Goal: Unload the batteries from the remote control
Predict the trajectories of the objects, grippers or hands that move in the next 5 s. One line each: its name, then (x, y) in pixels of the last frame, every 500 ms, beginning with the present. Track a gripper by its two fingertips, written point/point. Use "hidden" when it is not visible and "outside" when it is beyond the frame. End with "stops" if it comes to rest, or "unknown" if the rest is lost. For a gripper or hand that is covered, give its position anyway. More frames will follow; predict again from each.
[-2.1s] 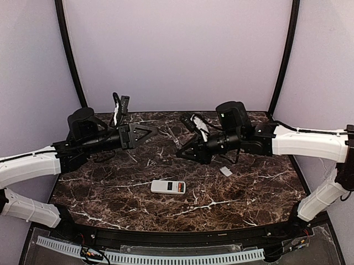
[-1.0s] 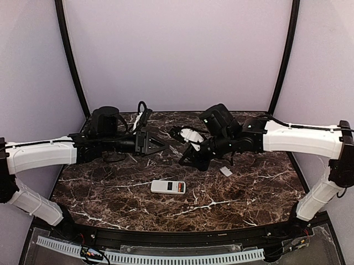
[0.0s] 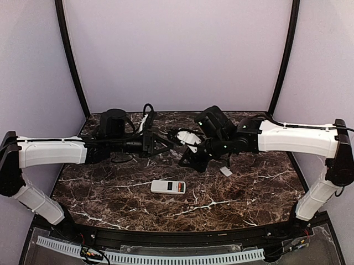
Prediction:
clear-handled screwdriver: (176, 154) (173, 153) (170, 145) (173, 133) (174, 128) (173, 125) (173, 125) (173, 126) (173, 127) (174, 133) (178, 140)
robot's left gripper: (171, 146)/(172, 146) (167, 145)/(167, 145) (161, 136)/(162, 136) (164, 125)/(164, 125) (164, 120)/(164, 120) (164, 119)/(164, 118) (164, 119)/(164, 118) (164, 119)/(164, 119) (165, 120)/(165, 120) (164, 129)/(165, 127) (154, 138)/(159, 135)
robot's right gripper: (180, 164)/(181, 161) (175, 167)/(185, 151) (185, 140)/(197, 134) (186, 132)/(191, 135) (183, 125)/(182, 129) (177, 122)/(177, 126) (174, 124)/(173, 127) (173, 125)/(173, 127) (172, 127)/(172, 128) (173, 133)/(173, 134) (180, 141)/(181, 142)

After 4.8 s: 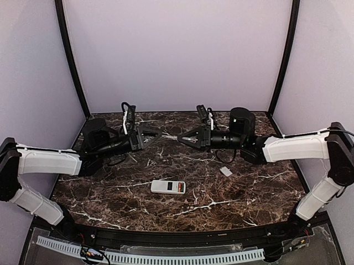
clear-handled screwdriver: (175, 137) (185, 145) (195, 152) (196, 159) (193, 166) (190, 174) (189, 178) stops
robot's left gripper: (158, 136)/(161, 133) (145, 142)/(153, 142) (137, 161)/(147, 162) (144, 178)/(155, 180) (149, 184)/(161, 187) (148, 185)/(160, 188) (149, 185)/(160, 187) (149, 187)/(160, 189) stops
robot's right gripper: (178, 139)/(179, 140) (185, 148)/(187, 149) (198, 153)/(200, 153) (198, 160)/(200, 160) (191, 173)/(194, 172) (189, 177)/(192, 176) (189, 179)/(192, 178) (190, 181)/(192, 180) (188, 181)/(190, 179) (186, 180)/(188, 178) (184, 179)/(186, 178)

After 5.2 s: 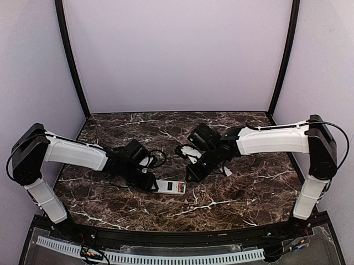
clear-handled screwdriver: (188, 179) (191, 184) (193, 187) (191, 185) (192, 186) (193, 187) (193, 187) (194, 188) stops
robot's left gripper: (151, 189)/(158, 190) (151, 189)/(157, 190) (151, 188)/(157, 189) (151, 188)/(156, 189) (151, 188)/(156, 189) (151, 188)/(156, 189) (151, 187)/(156, 188) (152, 186)/(157, 187) (153, 185)/(157, 185) (154, 183)/(158, 184) (155, 182)/(159, 183)
robot's right gripper: (187, 181)/(189, 180) (192, 189)/(194, 188) (192, 188)/(194, 187) (190, 187)/(192, 185) (191, 188)/(193, 186) (193, 188)/(195, 187) (194, 188)/(196, 187) (195, 189)/(197, 188) stops

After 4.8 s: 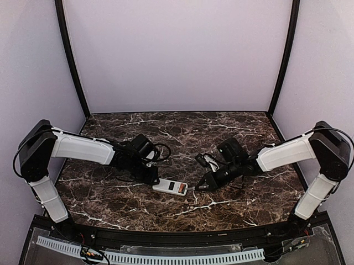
robot's right gripper: (197, 189)/(198, 188) (199, 190)/(200, 190) (198, 192)/(199, 192) (200, 192)/(201, 192) (198, 185)/(199, 185) (197, 183)/(198, 183) (193, 177)/(194, 177) (196, 181)/(198, 181) (196, 185)/(198, 185) (194, 185)/(196, 184) (196, 188)/(198, 188)

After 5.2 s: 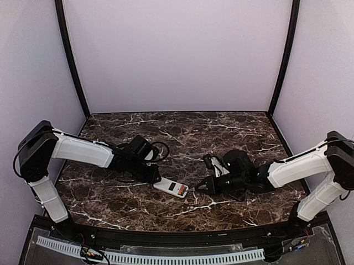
clear-handled screwdriver: (195, 188) (192, 181) (195, 185) (195, 187) (194, 186) (195, 186) (195, 186) (196, 185) (196, 186) (198, 190) (199, 190)
robot's left gripper: (156, 180)/(160, 181) (156, 180)/(160, 181) (155, 182)/(159, 182) (154, 195)/(158, 195) (149, 194)/(158, 194) (146, 191)/(158, 192) (149, 189)/(162, 191) (153, 188)/(165, 189) stops
robot's right gripper: (195, 188)/(197, 188) (193, 181)/(195, 180) (194, 186)/(197, 186) (196, 186)/(199, 186) (194, 186)/(196, 185) (197, 177)/(199, 176) (197, 184)/(199, 183) (196, 184)/(198, 184) (196, 187)/(197, 186) (199, 189)/(200, 189) (199, 192)/(200, 192)

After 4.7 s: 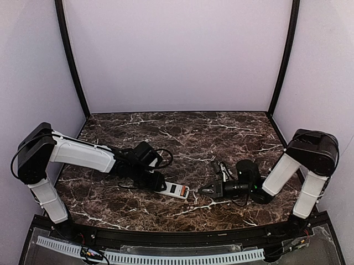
clear-handled screwdriver: (199, 190) (199, 190) (191, 192) (177, 193) (175, 196) (178, 197) (183, 186) (188, 178) (195, 178) (201, 178) (203, 179)
white remote control: (173, 189) (173, 190) (170, 193) (161, 194) (159, 196) (161, 198) (165, 187) (169, 180) (176, 182) (181, 183) (183, 183)
orange and black battery: (183, 191) (182, 191) (177, 197) (163, 197) (131, 188) (96, 179) hidden hidden hidden hidden hidden
orange and black battery: (186, 192) (185, 193) (180, 198) (165, 199) (143, 192) (126, 187) (118, 188) (112, 185) hidden hidden hidden
robot's left gripper: (155, 187)/(166, 189) (155, 187)/(166, 188) (155, 185)/(165, 186) (155, 183)/(166, 184) (155, 184)/(165, 184) (153, 184)/(163, 184) (145, 187)/(155, 188) (140, 178)/(154, 182) (150, 168)/(161, 176) (174, 172)/(178, 189) (184, 175)/(184, 194)
robot's right gripper: (198, 191)/(199, 191) (199, 192)/(200, 192) (190, 191)/(191, 191) (179, 195)/(181, 194) (172, 195)/(174, 193) (179, 198)/(181, 196) (185, 181)/(187, 180) (187, 179)/(189, 178) (197, 177)/(199, 175) (201, 179)/(203, 177) (204, 180)/(206, 179)

